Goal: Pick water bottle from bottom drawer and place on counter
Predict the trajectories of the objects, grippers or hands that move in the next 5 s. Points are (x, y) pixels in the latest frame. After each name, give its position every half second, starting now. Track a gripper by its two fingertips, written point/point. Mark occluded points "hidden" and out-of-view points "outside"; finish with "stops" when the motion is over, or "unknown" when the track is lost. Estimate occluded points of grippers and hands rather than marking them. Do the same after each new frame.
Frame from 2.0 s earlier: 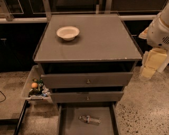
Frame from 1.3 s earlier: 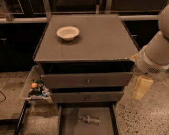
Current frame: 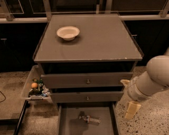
robot gripper: (121, 81)/(127, 120) (117, 88)/(123, 122) (114, 94)/(119, 126) (112, 98)/(117, 129) (111, 101)/(114, 130) (107, 104)/(109, 132) (105, 106)/(106, 132) (103, 108)/(105, 133) (103, 107)/(103, 132) (101, 107)/(100, 130) (99, 108)/(97, 129)

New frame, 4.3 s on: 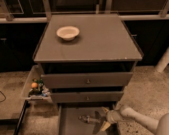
clear plastic water bottle: (90, 120) (90, 120) (90, 120) (90, 120) (90, 120) (90, 120) (90, 120) (94, 120) (98, 119) (102, 116) (101, 117)
robot gripper: (102, 107)/(102, 131) (100, 108)/(98, 129) (97, 109)/(95, 128) (95, 111)/(93, 128) (93, 113)/(92, 126) (93, 115)/(91, 124) (92, 116)/(91, 124) (97, 116)/(96, 125) (101, 114)/(100, 123) (105, 112)/(104, 121) (105, 112)/(104, 122)

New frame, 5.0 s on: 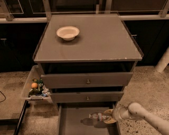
clear plastic water bottle: (101, 117) (101, 116) (103, 112) (107, 104) (109, 100) (111, 93) (112, 86) (115, 70) (117, 61) (118, 56) (116, 47)
robot gripper: (105, 112)/(104, 122) (105, 110)/(105, 120) (106, 106)/(107, 117) (110, 98)/(112, 109) (112, 94)/(114, 105) (114, 86)/(116, 98) (116, 78)/(118, 91) (119, 62)/(120, 76) (122, 52)/(123, 67) (123, 47)/(123, 62) (122, 39)/(122, 54)

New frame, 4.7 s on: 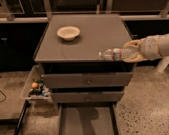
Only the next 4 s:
clear plastic water bottle: (118, 54) (115, 43) (113, 32) (110, 32) (107, 37) (106, 40) (106, 40) (106, 39) (108, 36)
robot gripper: (124, 46)/(124, 60) (121, 36)/(121, 50) (119, 26)/(118, 40) (116, 27)/(115, 39) (113, 31)/(112, 43) (112, 34)/(111, 46) (112, 34)/(111, 46) (113, 32)/(112, 47) (115, 25)/(114, 53)

